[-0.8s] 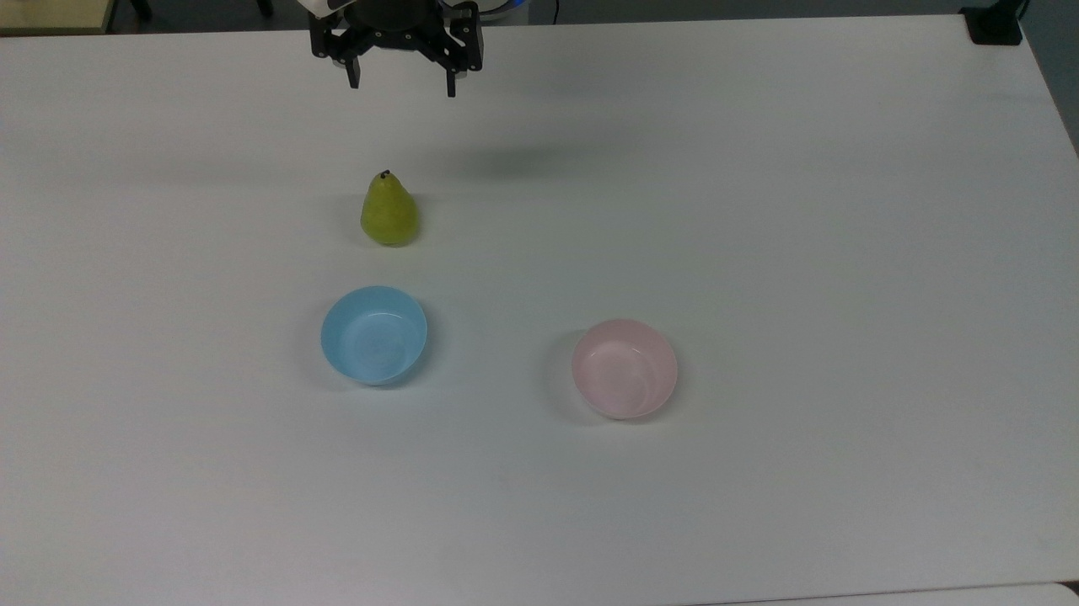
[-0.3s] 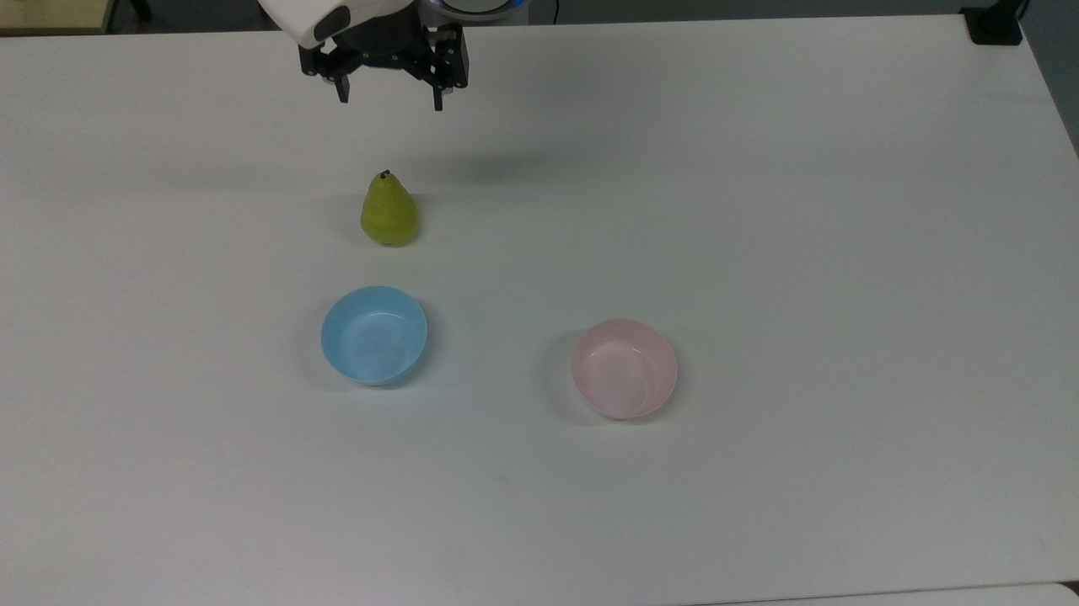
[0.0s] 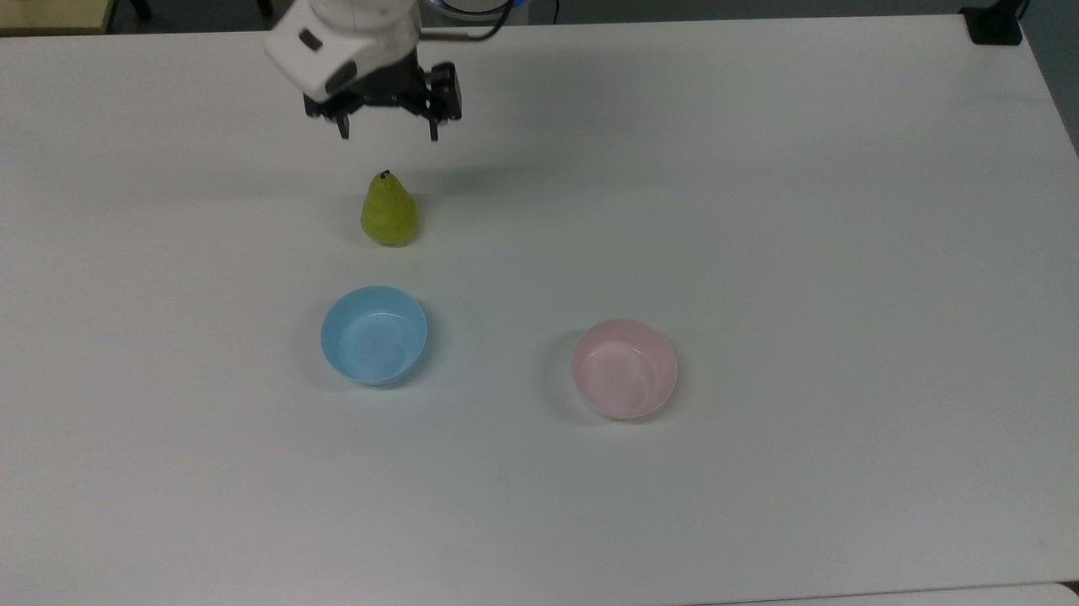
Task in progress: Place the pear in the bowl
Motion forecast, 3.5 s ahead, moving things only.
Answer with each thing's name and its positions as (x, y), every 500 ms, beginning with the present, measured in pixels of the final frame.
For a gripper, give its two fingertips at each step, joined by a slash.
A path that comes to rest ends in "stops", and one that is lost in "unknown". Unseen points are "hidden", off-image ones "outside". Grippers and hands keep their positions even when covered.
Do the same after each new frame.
green pear: (389, 212) (389, 212) (378, 217) (449, 212) (557, 301) (603, 357) (609, 377) (609, 377)
gripper: (350, 136)/(430, 137) (349, 203)/(418, 203) (350, 222)/(403, 222) (416, 210)/(478, 208) (529, 302)/(591, 305) (575, 357)/(634, 361) (563, 341)/(644, 347) (369, 149)/(454, 159)

